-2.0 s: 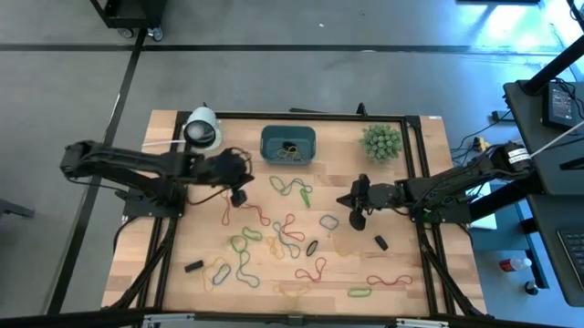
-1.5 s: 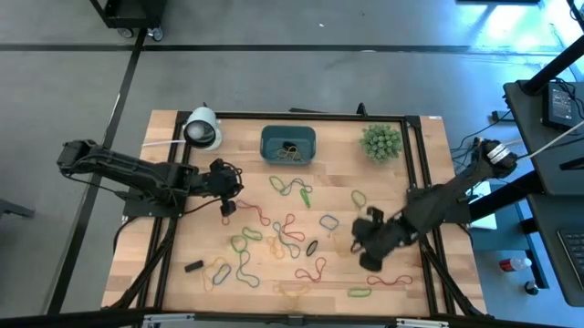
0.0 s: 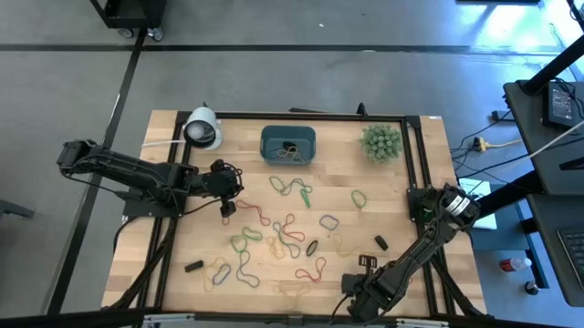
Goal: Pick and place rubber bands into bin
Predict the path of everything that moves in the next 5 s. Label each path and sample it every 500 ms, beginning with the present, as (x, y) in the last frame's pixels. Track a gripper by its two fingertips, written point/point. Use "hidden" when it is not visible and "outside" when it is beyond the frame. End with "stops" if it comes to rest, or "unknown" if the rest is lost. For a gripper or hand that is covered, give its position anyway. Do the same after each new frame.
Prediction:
green rubber band: hidden hidden (306, 214) (283, 151) (286, 153) hidden hidden hidden hidden (286, 153) (286, 153)
robot's right gripper: (361, 289)/(361, 289) (359, 259)/(359, 259) (333, 205)/(333, 205) (295, 140)/(295, 140) (278, 131)/(278, 131) (275, 137)/(276, 135) (278, 142)/(280, 136) (282, 142)/(285, 135) (284, 145)/(287, 138) (307, 154)/(307, 154) (339, 194)/(339, 194)

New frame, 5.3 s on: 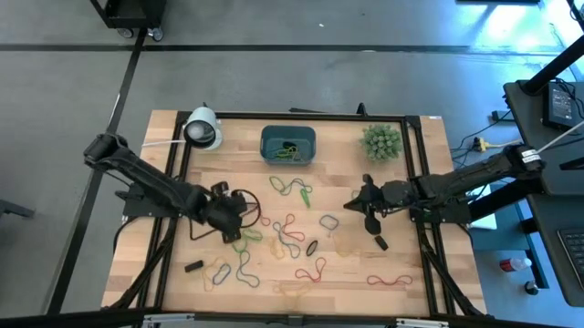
robot's left gripper: (240, 213)/(240, 213) (213, 245)/(214, 246) (196, 256)/(200, 264) (190, 261)/(193, 269) (190, 265)/(190, 266) (221, 242)/(221, 242) (260, 200)/(260, 200) (286, 143)/(286, 144) (275, 143)/(276, 144) (271, 139)/(274, 144) (276, 146)/(278, 149)

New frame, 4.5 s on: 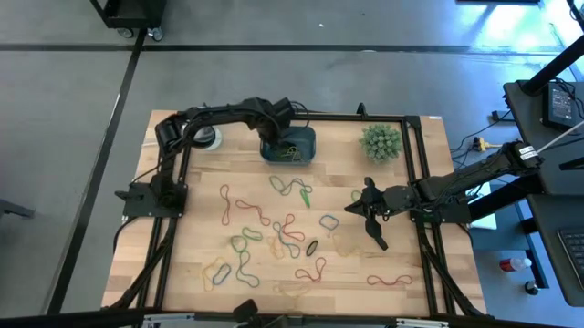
robot's left gripper: (271, 139)/(274, 144) (276, 146)/(278, 149) (269, 183)/(269, 183) (250, 201)/(250, 201) stops
robot's right gripper: (345, 211)/(345, 211) (345, 211)/(345, 211) (345, 211)/(345, 211) (344, 210)/(344, 210) (330, 216)/(331, 215) (328, 220)/(329, 214) (330, 220)/(330, 219) (318, 196)/(318, 196) (297, 152)/(297, 152) (287, 135)/(287, 135) (289, 141)/(291, 136)

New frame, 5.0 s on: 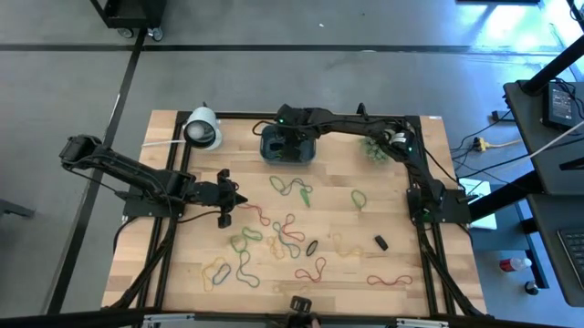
robot's left gripper: (248, 201)/(248, 201) (248, 201)/(248, 201) (247, 201)/(248, 201) (247, 204)/(247, 204) (245, 211)/(245, 211) (236, 230)/(237, 231) (234, 228)/(236, 233) (235, 228)/(236, 234) (240, 230)/(241, 236) (238, 234)/(238, 238) (241, 239)/(241, 239)
robot's right gripper: (289, 141)/(291, 136) (294, 143)/(296, 136) (300, 149)/(300, 149) (330, 195)/(330, 195) (344, 208)/(344, 208) stops

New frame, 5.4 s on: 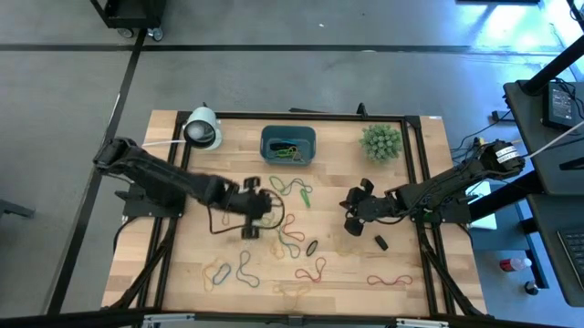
long green rubber band: (266, 220) (286, 150) (283, 151) stops
robot's left gripper: (268, 210)/(268, 210) (283, 147)/(283, 147) (279, 146)/(279, 146) (273, 147)/(275, 153) (271, 139)/(273, 144) (255, 183)/(255, 183) (248, 207)/(248, 207) stops
robot's right gripper: (340, 206)/(340, 205) (338, 205)/(338, 205) (338, 205)/(338, 205) (337, 205)/(338, 205) (337, 205)/(337, 205) (336, 206)/(337, 205) (353, 202)/(354, 202) (366, 197)/(370, 195) stops

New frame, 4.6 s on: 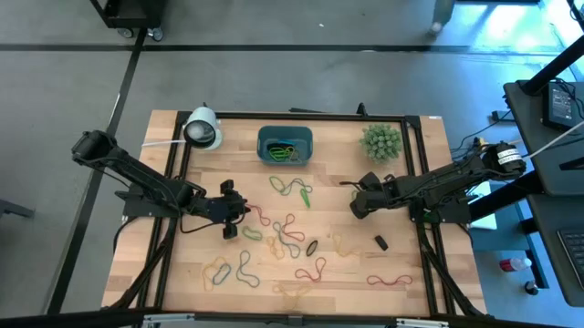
green rubber band: (359, 200) hidden hidden hidden (359, 200) (359, 199) hidden hidden (287, 153) stops
robot's right gripper: (363, 195)/(364, 194) (365, 196)/(367, 195) (357, 198)/(357, 198) (359, 197)/(360, 196) (363, 199)/(368, 195) (359, 199)/(359, 199) (337, 169)/(337, 169) (300, 137)/(300, 137) (297, 142)/(298, 141) (298, 144)/(301, 138) (301, 147)/(305, 140)

